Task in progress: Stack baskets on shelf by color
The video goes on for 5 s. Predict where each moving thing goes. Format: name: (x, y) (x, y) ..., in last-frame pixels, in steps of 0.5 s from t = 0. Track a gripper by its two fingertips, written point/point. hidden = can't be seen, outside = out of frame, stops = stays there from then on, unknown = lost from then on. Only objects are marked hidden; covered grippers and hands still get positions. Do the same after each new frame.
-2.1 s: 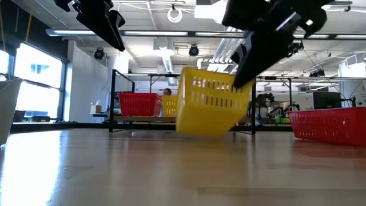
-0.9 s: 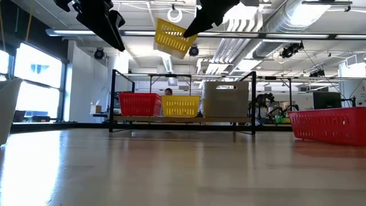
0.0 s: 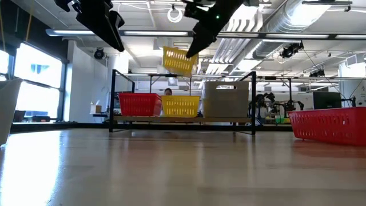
yellow slotted basket: (180, 61) (181, 85) (181, 88) (181, 90) (181, 94) (181, 104) stops
robot's left gripper: (125, 52)/(122, 51) (125, 52)/(122, 51) (125, 52)/(122, 51) (125, 52)/(122, 51) (125, 52)/(122, 51) (120, 54)/(117, 51) (92, 54)/(85, 49) outside outside outside outside
robot's right gripper: (186, 57)/(186, 57) (188, 80)/(188, 80) (189, 83)/(189, 83) (188, 85)/(188, 85) (189, 85)/(189, 84) (189, 77)/(190, 77) (186, 69)/(187, 69) (183, 62)/(184, 63) (181, 53)/(182, 55) (181, 41)/(182, 44) (184, 32)/(185, 36)

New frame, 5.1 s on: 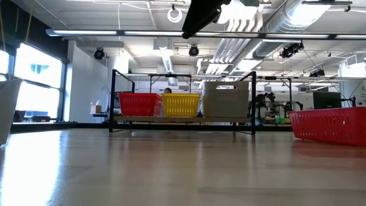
gray bin with handles: (7, 109) (6, 108) hidden (47, 81) (97, 60) (138, 48) (165, 48) (167, 50) (174, 50) (176, 49) (188, 52)
robot's left gripper: outside outside outside (27, 82)/(27, 82) (105, 66)/(105, 66) (140, 59)/(140, 59) (153, 57)/(153, 57) (154, 59)/(154, 59) (161, 56)/(161, 56) (161, 56)/(162, 55) (159, 56)/(166, 53)
robot's right gripper: (185, 31)/(185, 35) (188, 24)/(187, 29) (195, 10)/(193, 17) outside outside outside outside (186, 21)/(176, 24) (194, 51)/(186, 51) (191, 51)/(190, 51) (197, 55)/(197, 55)

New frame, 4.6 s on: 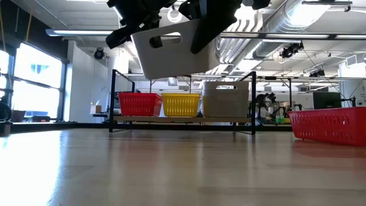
gray bin with handles: (176, 49) (190, 53) (201, 49) (209, 39) (218, 44) (223, 55) (224, 62) (224, 69) (224, 76) stops
robot's left gripper: (160, 56)/(163, 55) (161, 53)/(168, 49) (157, 40)/(163, 36) (157, 42)/(161, 40) stops
robot's right gripper: (192, 52)/(191, 52) (201, 57)/(201, 57) (217, 54)/(217, 54) (226, 35)/(226, 35) (232, 48)/(231, 48) (239, 56)/(238, 56) (238, 66)/(237, 66) (243, 68)/(242, 68) (243, 76)/(242, 76) stops

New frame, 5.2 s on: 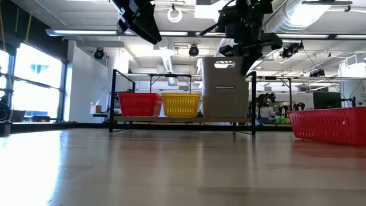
robot's right gripper: (242, 75)/(241, 75) (240, 75)/(239, 75) (239, 75)/(239, 75) (243, 77)/(239, 77) (241, 74)/(239, 74) (241, 72)/(241, 72) (243, 73)/(243, 73) (246, 75)/(246, 75) (244, 66)/(244, 66) (248, 72)/(248, 72) (254, 73)/(254, 73)

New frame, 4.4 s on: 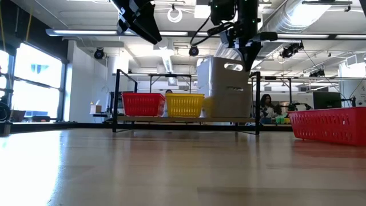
gray bin with handles: (224, 76) (227, 78) (230, 80) (232, 82) (232, 86) (233, 89) stops
robot's left gripper: (155, 43)/(160, 42) (155, 43)/(160, 42) (155, 43)/(160, 42) (155, 43)/(160, 42) (155, 43)/(160, 42) (155, 43)/(160, 42) (155, 43)/(160, 42) (156, 43)/(159, 42) (159, 43)/(161, 39) (146, 45)/(146, 41) (136, 32)/(133, 26)
robot's right gripper: (248, 72)/(248, 72) (254, 73)/(254, 73) (253, 73)/(253, 73) (252, 73)/(251, 73) (251, 73)/(250, 73) (249, 72)/(248, 72) (251, 71)/(247, 72) (256, 64)/(253, 67) (261, 43)/(258, 48) (274, 27)/(271, 32) outside/(307, 6)

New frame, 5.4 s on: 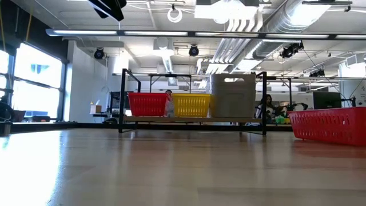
robot's left gripper: (129, 26)/(125, 18) (127, 24)/(123, 16) (127, 24)/(123, 15) (127, 24)/(123, 15) (127, 24)/(123, 15) (127, 24)/(123, 15) (127, 24)/(123, 15) (127, 24)/(123, 15) (127, 24)/(123, 16) (124, 28)/(122, 20) (113, 42)/(112, 38)

